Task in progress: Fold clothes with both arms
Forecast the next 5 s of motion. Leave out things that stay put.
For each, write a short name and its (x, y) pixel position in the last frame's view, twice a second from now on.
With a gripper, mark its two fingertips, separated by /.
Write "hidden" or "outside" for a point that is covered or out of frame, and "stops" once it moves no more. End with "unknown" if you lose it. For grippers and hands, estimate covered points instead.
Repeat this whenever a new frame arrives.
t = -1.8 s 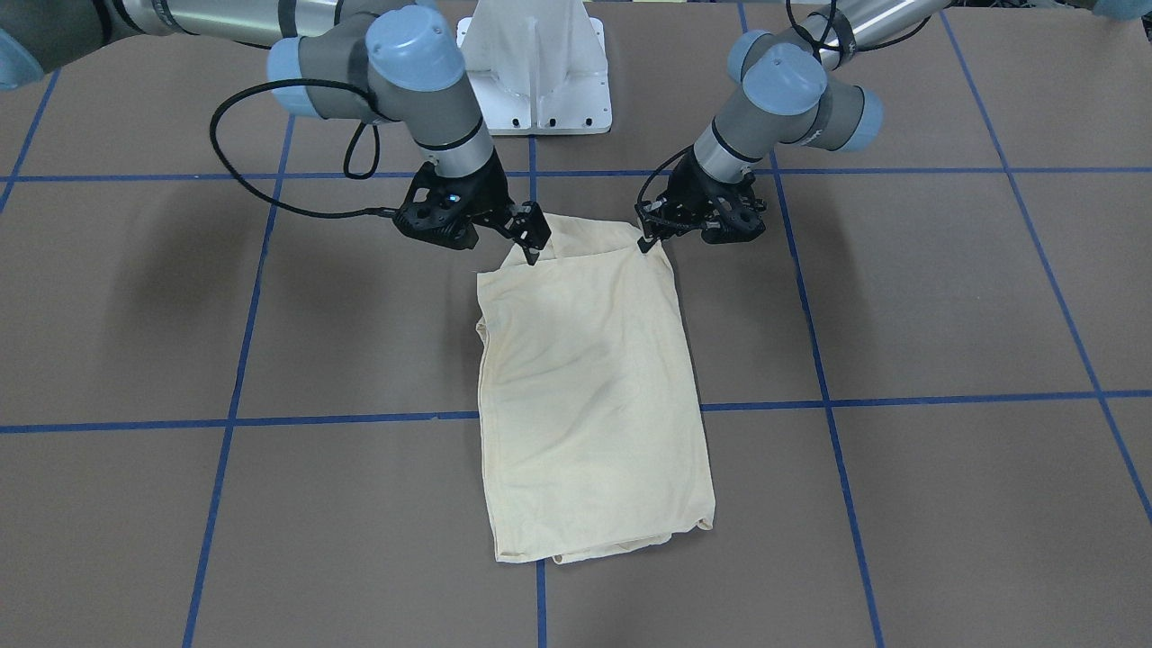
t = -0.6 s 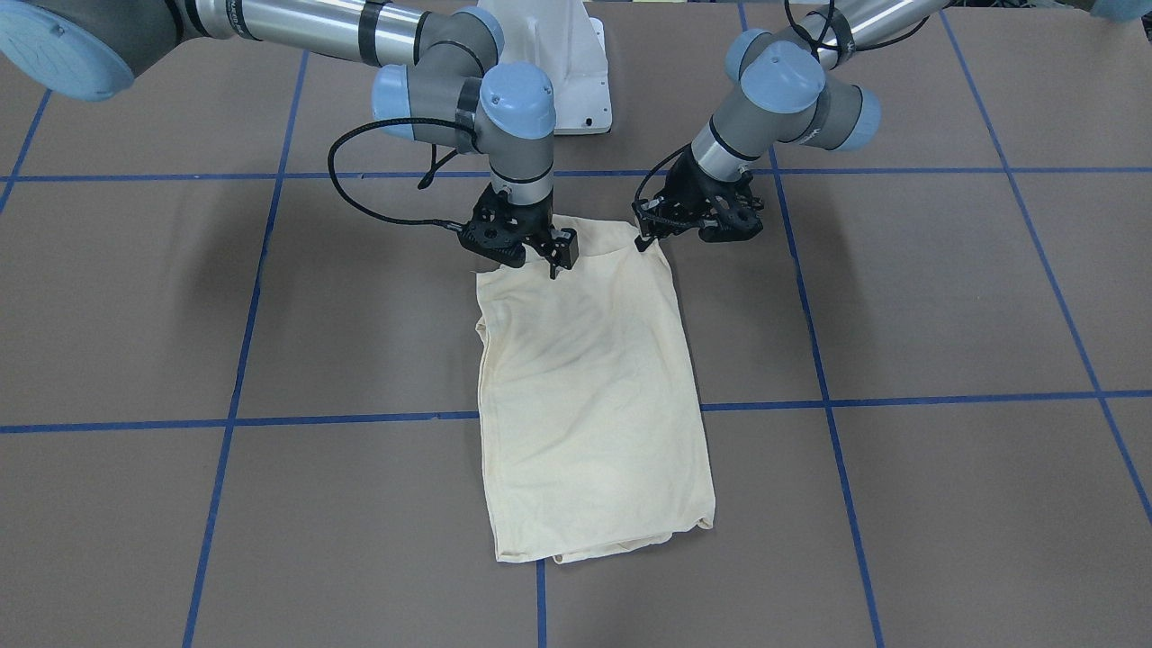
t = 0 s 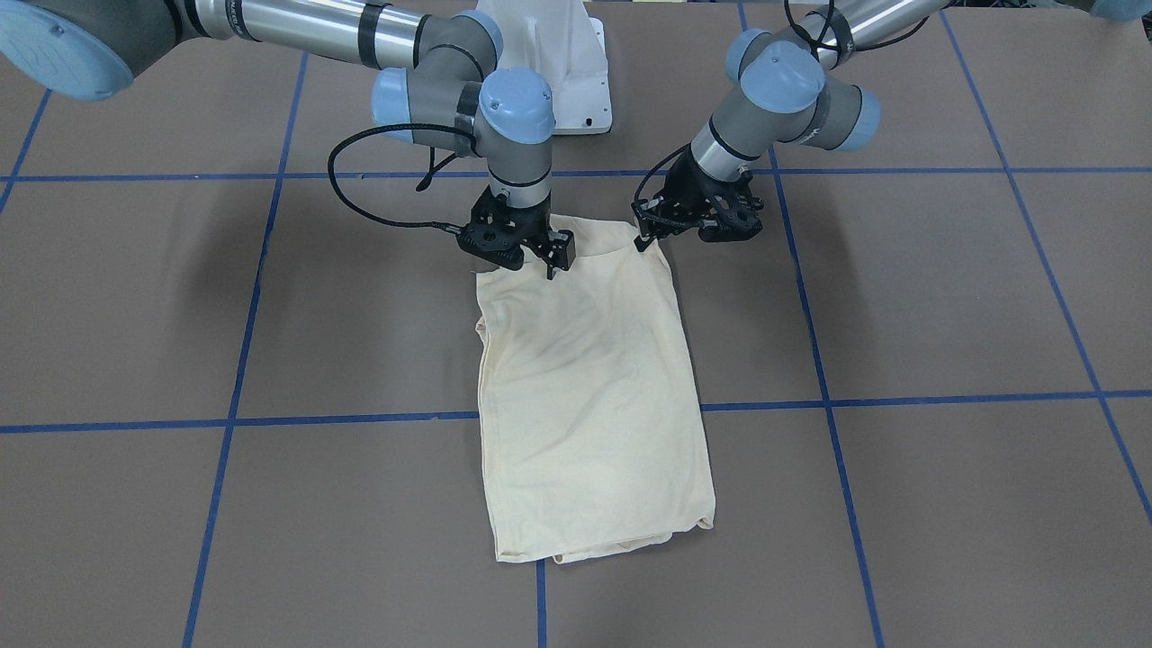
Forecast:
cream folded garment: (592, 394) (591, 394) (584, 386) (575, 372) (565, 358) (561, 311) (560, 296) (564, 311) (572, 335) (578, 357) (575, 358)
robot's left gripper: (639, 249)/(637, 249) (639, 249)/(637, 249) (640, 250)/(637, 250) (635, 244)/(633, 244) (614, 211)/(611, 210) (587, 157)/(585, 156) (590, 145)/(588, 145) (608, 188)/(606, 187) (632, 285)/(629, 285) (654, 356)/(651, 356) (669, 368)/(666, 368)
robot's right gripper: (551, 275)/(500, 254) (542, 272)/(513, 261) (535, 264)/(532, 263) (514, 247)/(511, 246) (503, 218)/(500, 217) (500, 189)/(497, 188) (502, 200)/(499, 199) (515, 257)/(512, 256) (536, 354)/(533, 353) (534, 386)/(531, 384) (547, 402)/(544, 400)

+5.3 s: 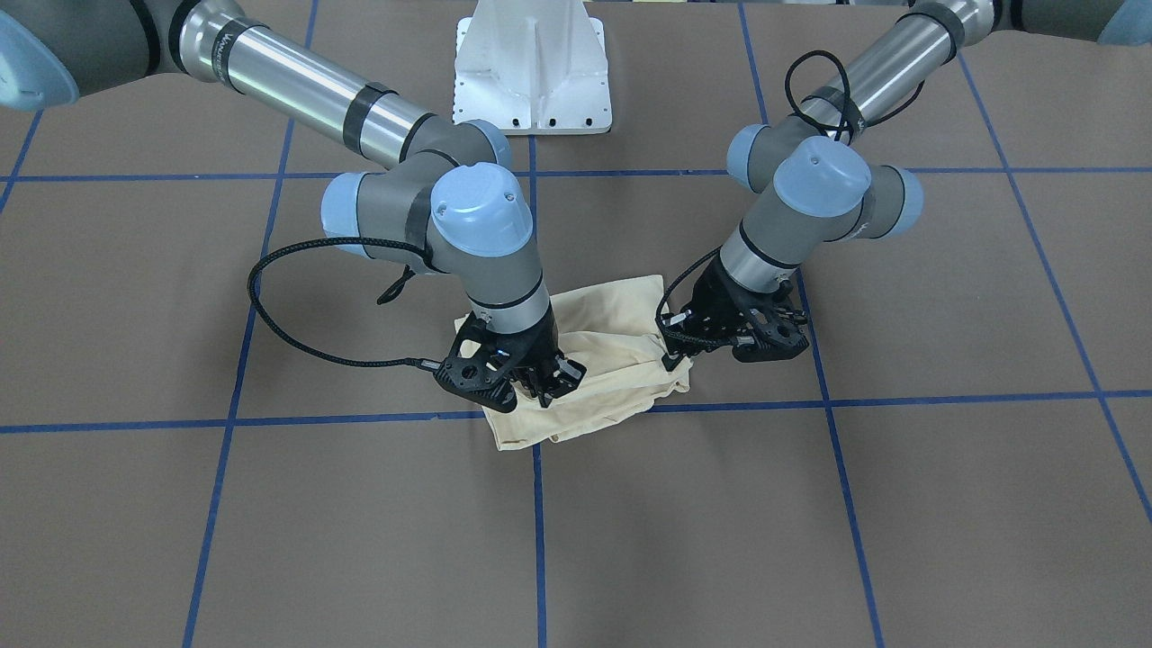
robot's left gripper: (669, 361)/(666, 361) (663, 353)/(660, 353) (664, 352)/(654, 353) (714, 358)/(662, 361) (781, 368)/(726, 370) (865, 375)/(807, 373) (882, 377)/(823, 375) (883, 377)/(824, 376) (882, 377)/(824, 376) (885, 378)/(826, 377) (929, 389)/(866, 385)
robot's right gripper: (545, 406)/(542, 405) (550, 409)/(546, 408) (552, 412)/(540, 408) (553, 432)/(500, 415) (583, 399)/(516, 388) (601, 331)/(536, 335) (602, 335)/(540, 348) (615, 375)/(553, 389) (636, 431)/(569, 446) (670, 453)/(596, 469) (608, 454)/(526, 468)

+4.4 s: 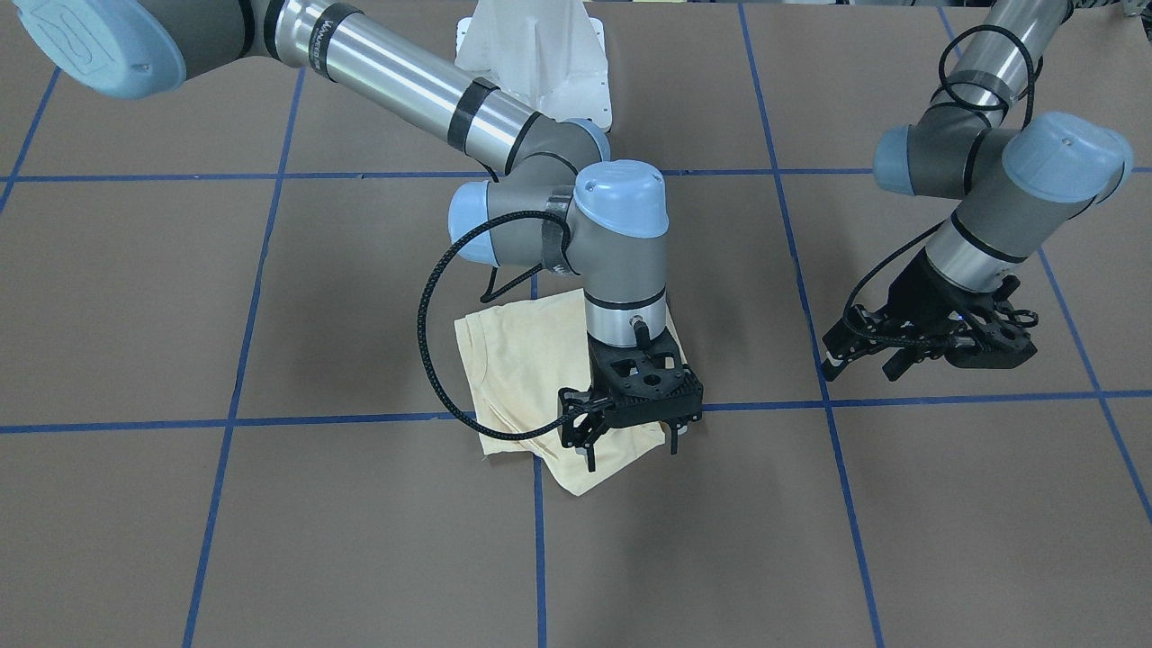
robot's left gripper: (884, 378)/(826, 377) (917, 387)/(855, 383) (1035, 401)/(965, 396) outside/(1090, 415) outside outside outside outside outside outside outside
robot's right gripper: (669, 452)/(595, 468) (628, 454)/(547, 468) (460, 473)/(371, 484) (276, 448)/(184, 466) (167, 426)/(77, 437) (44, 416)/outside outside outside outside outside outside

